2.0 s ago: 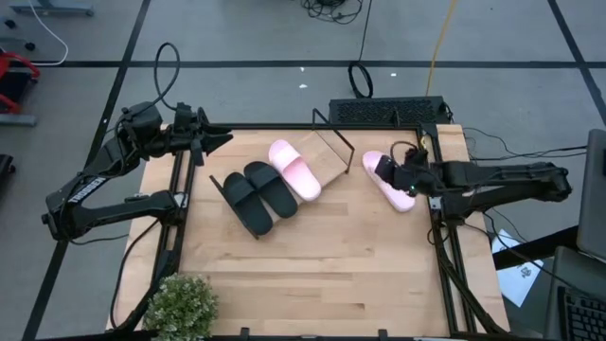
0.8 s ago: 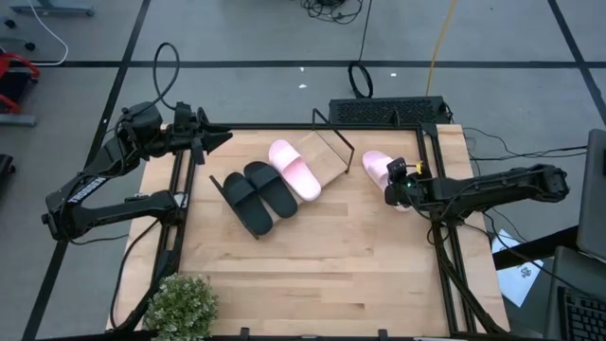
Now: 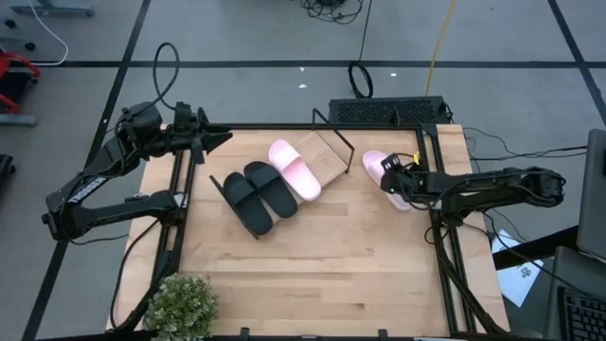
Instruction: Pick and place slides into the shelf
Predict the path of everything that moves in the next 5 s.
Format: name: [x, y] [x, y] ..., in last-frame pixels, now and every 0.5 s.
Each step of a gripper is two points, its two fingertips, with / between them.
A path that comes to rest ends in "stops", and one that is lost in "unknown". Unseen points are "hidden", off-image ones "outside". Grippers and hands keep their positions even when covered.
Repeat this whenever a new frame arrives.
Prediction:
pink slide sandal: [388, 180] [384, 174] [390, 152] [359, 148] [328, 144] [310, 143] stops
robot's right gripper: [389, 169]/[390, 170] [384, 164]/[384, 165] [395, 145]/[395, 145] [393, 106]/[393, 106] [326, 116]/[326, 116] [314, 130]/[314, 130] [308, 136]/[308, 136] [315, 133]/[315, 133] [308, 136]/[308, 136] [311, 132]/[311, 132] [312, 132]/[312, 132]

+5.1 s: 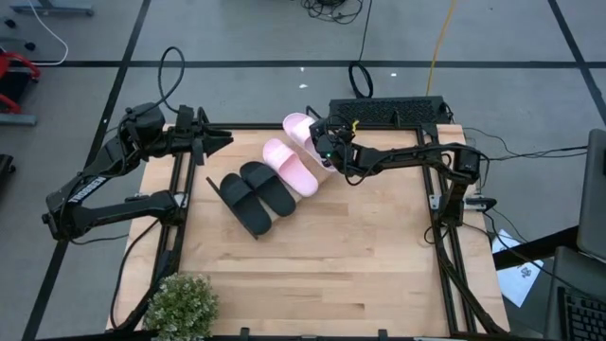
robot's right gripper: [311, 133]/[311, 133] [312, 137]/[312, 137] [314, 139]/[314, 139] [308, 136]/[308, 136] [311, 140]/[311, 140] [307, 145]/[307, 145] [303, 139]/[303, 139] [303, 136]/[303, 136] [305, 140]/[305, 140] [299, 139]/[299, 139] [299, 141]/[299, 141]

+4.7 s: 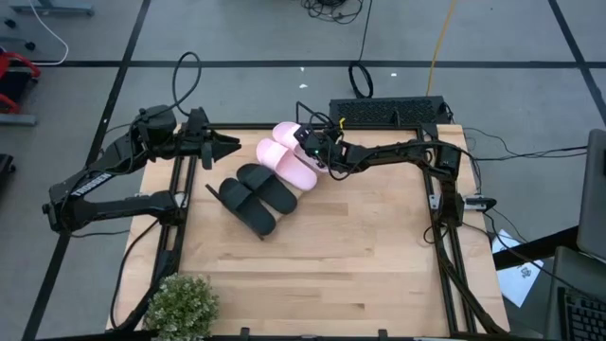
robot's left gripper: [239, 141]/[240, 146] [239, 143]/[241, 147] [239, 143]/[241, 147] [240, 142]/[241, 146] [240, 141]/[241, 146] [240, 141]/[241, 146] [239, 141]/[241, 145] [240, 142]/[243, 147] [241, 145]/[243, 151] [239, 147]/[241, 153] [200, 167]/[195, 175]
robot's right gripper: [299, 138]/[299, 139] [299, 143]/[299, 143] [297, 142]/[298, 143] [294, 141]/[297, 145] [293, 139]/[296, 144] [290, 140]/[293, 145] [289, 142]/[292, 146] [294, 136]/[298, 140] [304, 132]/[309, 136] [330, 131]/[335, 133] [367, 137]/[371, 132]

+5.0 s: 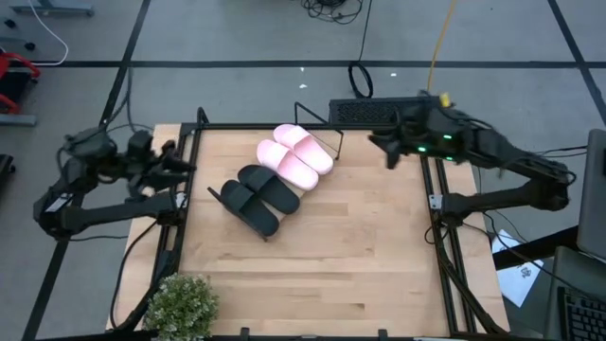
robot's left gripper: [200, 167]/[195, 175] [174, 192]/[167, 202] [190, 204]/[184, 215] [203, 206]/[195, 215] [205, 204]/[195, 213] [213, 223]/[204, 233] [219, 242]/[211, 252] [214, 251]/[206, 261] [216, 254]/[208, 263] stops
robot's right gripper: [367, 137]/[371, 132] [389, 174]/[389, 168] [392, 180]/[391, 174] [398, 178]/[397, 172] [400, 169]/[400, 163] [400, 168]/[400, 162] [398, 175]/[397, 169] [391, 185]/[390, 178] [386, 187]/[386, 181] stops

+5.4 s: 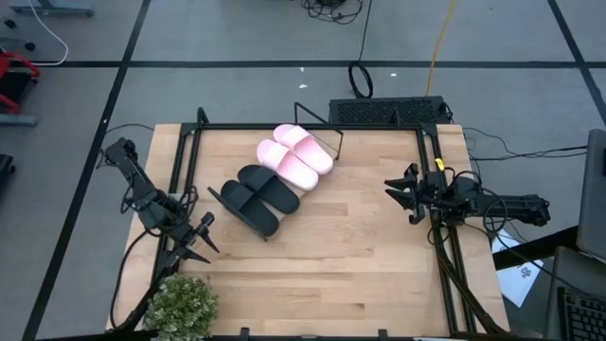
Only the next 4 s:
robot's left gripper: [218, 254]/[210, 264] [218, 254]/[210, 264] [218, 254]/[210, 264] [231, 234]/[225, 244] [223, 238]/[216, 247] stops

